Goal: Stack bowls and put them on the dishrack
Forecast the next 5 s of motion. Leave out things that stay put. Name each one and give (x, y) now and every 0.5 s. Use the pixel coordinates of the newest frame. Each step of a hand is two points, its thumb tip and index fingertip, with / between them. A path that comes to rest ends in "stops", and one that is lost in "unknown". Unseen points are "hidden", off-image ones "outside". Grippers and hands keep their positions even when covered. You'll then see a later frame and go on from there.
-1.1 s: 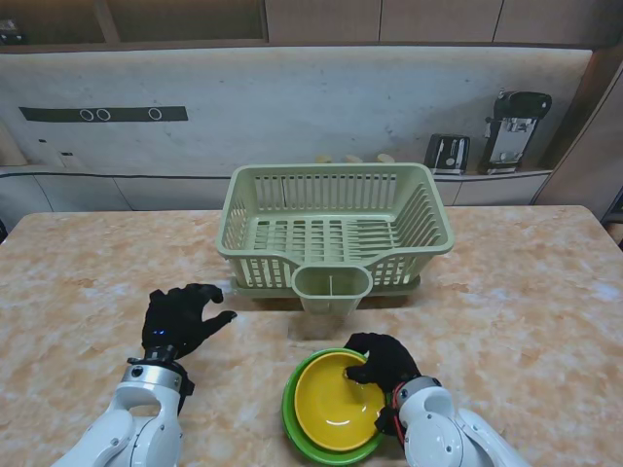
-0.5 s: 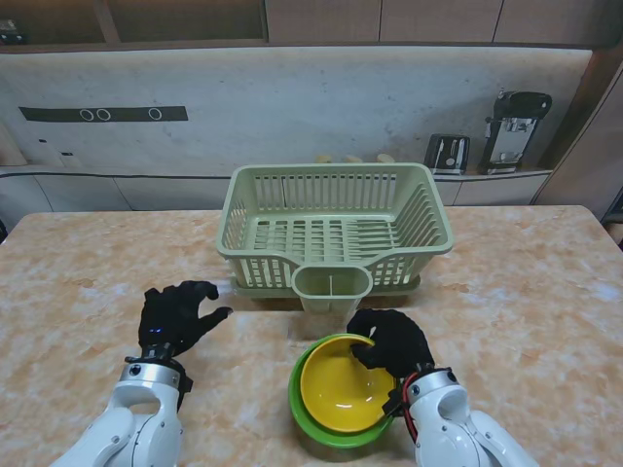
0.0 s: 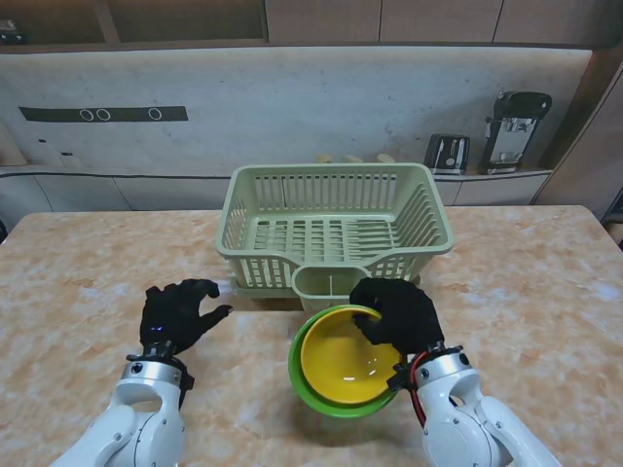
yellow bowl: (350, 356) (353, 284) (345, 231) (338, 219) (330, 206) (328, 204) (329, 212) (332, 220) (336, 225) stops
green bowl: (345, 360) (347, 288) (340, 234) (333, 222) (327, 210) (326, 208) (327, 215) (329, 222) (334, 228) stops
green bowl: (343, 366) (345, 294) (338, 240) (332, 228) (326, 216) (325, 214) (326, 221) (328, 228) (333, 233) stops
right hand: (354, 318)/(351, 302) (360, 247)/(357, 230) (350, 196)/(348, 178) (341, 186)/(338, 169) (332, 176)/(328, 161) (328, 175)/(324, 161) (327, 183)/(322, 170) (329, 192)/(322, 180) (333, 200)/(325, 187) (335, 204)/(328, 190) (333, 203)/(331, 188)

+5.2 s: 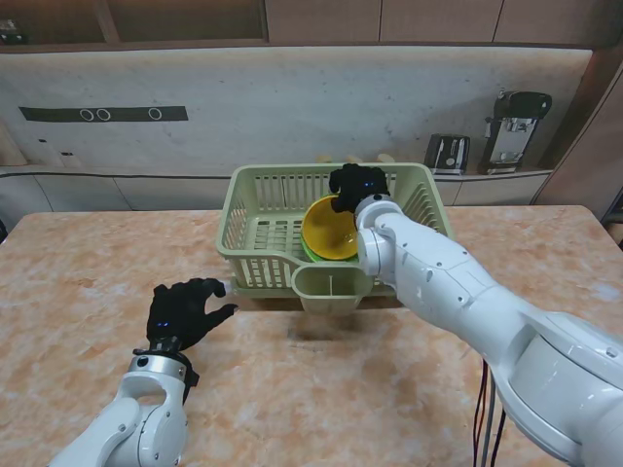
left hand: (236, 306)/(222, 294) (237, 306)/(223, 294) (237, 306)/(224, 294) (240, 307)/(226, 294) (245, 309)/(233, 296) (251, 311)/(238, 298) (256, 313)/(243, 300) (260, 314)/(247, 301) (264, 317)/(251, 303) (267, 318)/(254, 304) (269, 319)/(256, 305)
right hand: (332, 202)/(332, 188) (335, 200)/(337, 183) (336, 192)/(338, 178) (340, 196)/(342, 184) (344, 212)/(341, 201) (342, 239)/(339, 229) (346, 269)/(345, 259) (358, 293)/(357, 282) (371, 308)/(372, 298) (378, 313)/(379, 303) (375, 313)/(376, 304)

